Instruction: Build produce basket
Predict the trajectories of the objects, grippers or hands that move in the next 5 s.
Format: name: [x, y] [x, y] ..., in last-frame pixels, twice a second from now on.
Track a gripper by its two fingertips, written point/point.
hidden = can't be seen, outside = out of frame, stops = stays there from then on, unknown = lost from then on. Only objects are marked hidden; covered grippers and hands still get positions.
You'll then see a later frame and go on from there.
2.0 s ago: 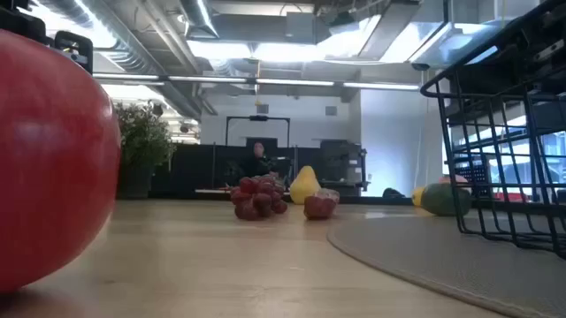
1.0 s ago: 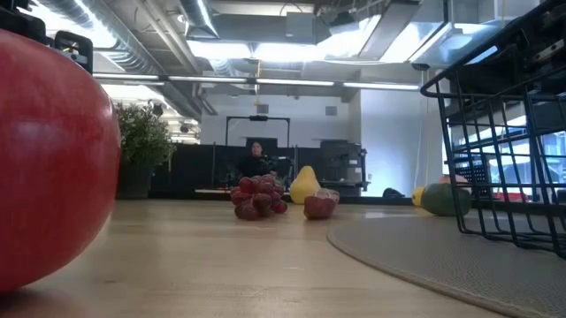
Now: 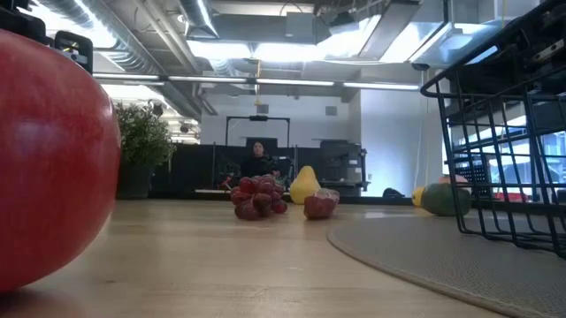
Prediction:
robot's left gripper: [21, 24]/[12, 22] [29, 30]/[20, 28] [104, 15]/[100, 14] outside outside [211, 18]/[212, 16] [260, 56]/[261, 54] [274, 92]/[276, 90] [279, 92]/[280, 90] [285, 83]/[286, 82] [301, 117]/[302, 116]
robot's right gripper: [442, 74]/[442, 74] [442, 74]/[442, 74] [444, 72]/[444, 72] [456, 59]/[456, 59] [450, 61]/[450, 61] [455, 41]/[455, 41] [425, 40]/[425, 40] [401, 51]/[401, 51] stops

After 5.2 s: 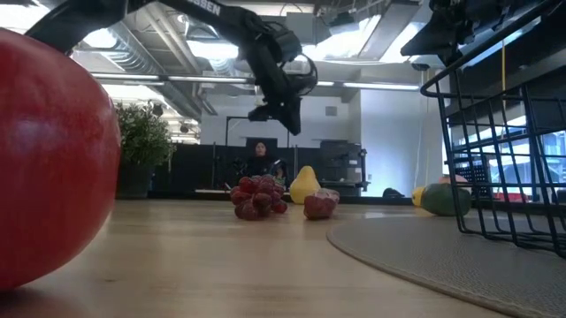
robot's left gripper: [300, 133]/[302, 132] [300, 137]/[302, 136] [304, 152]/[306, 151] [306, 157]/[308, 156] [305, 157]/[307, 156] [307, 156]/[309, 155] [309, 164]/[310, 163] [312, 160]/[313, 160] [314, 160]/[316, 159] [318, 158]/[320, 158] [324, 156]/[324, 156]

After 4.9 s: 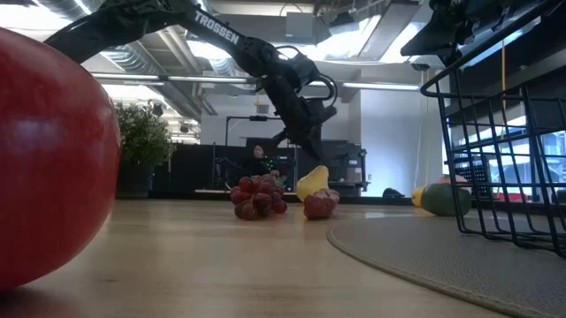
yellow pear: [313, 185] [320, 185] [319, 171] [325, 147] [344, 115] [374, 71] [427, 12] hidden [522, 5] [524, 36] [528, 88]
robot's left gripper: [323, 156]/[323, 156] [324, 156]/[324, 156] [324, 133]/[324, 133] [328, 109]/[328, 109] [348, 76]/[348, 76] [372, 23]/[372, 23] outside outside outside outside [541, 15]/[541, 15]
robot's right gripper: [399, 54]/[399, 54] [399, 54]/[399, 54] [400, 53]/[400, 53] [416, 26]/[416, 26] [437, 30]/[437, 30] [439, 31]/[439, 31] [443, 27]/[443, 27] [464, 0]/[464, 0] outside outside outside

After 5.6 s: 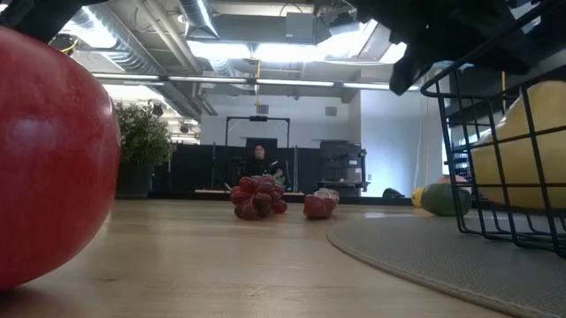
yellow pear: [532, 150] [534, 173] [535, 177] stops
robot's left gripper: [536, 60]/[536, 60] [518, 86]/[518, 86] [511, 92]/[515, 89] [498, 93]/[509, 84] [426, 7]/outside outside outside outside outside [249, 37]/[254, 35] [249, 66]/[253, 65]
robot's right gripper: outside outside outside outside outside outside outside outside [421, 55]/[421, 55] [431, 100]/[431, 100] [427, 132]/[433, 133]

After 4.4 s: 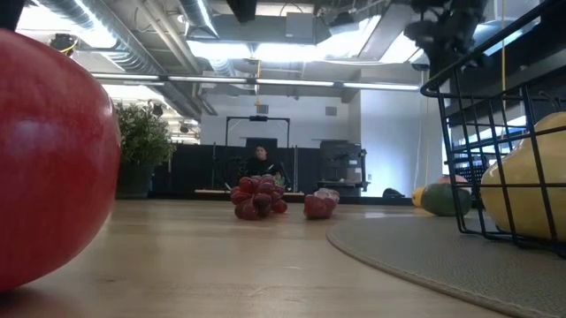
robot's left gripper: [247, 26]/[252, 23] [246, 64]/[250, 63] [261, 67]/[264, 64] [257, 70]/[259, 68] [255, 72]/[257, 70] [255, 72]/[257, 70] [255, 72]/[257, 70] [255, 72]/[257, 70] [255, 72]/[257, 70] [256, 72]/[258, 70] [274, 96]/[276, 94]
robot's right gripper: [431, 93]/[431, 93] [428, 127]/[431, 127] [439, 143]/[448, 142] [430, 153]/[438, 152] [430, 151]/[438, 150] [433, 158]/[441, 157] [435, 167]/[443, 164] [436, 163]/[444, 161] [434, 157]/[442, 156] [426, 160]/[434, 160] [424, 161]/[433, 160]

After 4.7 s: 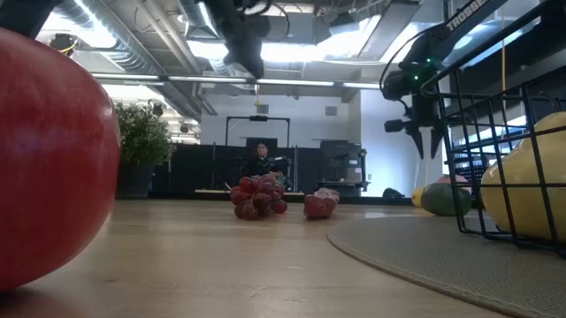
robot's left gripper: [262, 77]/[264, 75] [278, 103]/[280, 101] stops
robot's right gripper: [423, 161]/[431, 160] [427, 161]/[435, 160] [438, 160]/[447, 159] [437, 161]/[445, 159] [447, 167]/[454, 163] [447, 176]/[454, 172] [444, 176]/[450, 172] [448, 176]/[454, 172] [447, 176]/[452, 173] stops

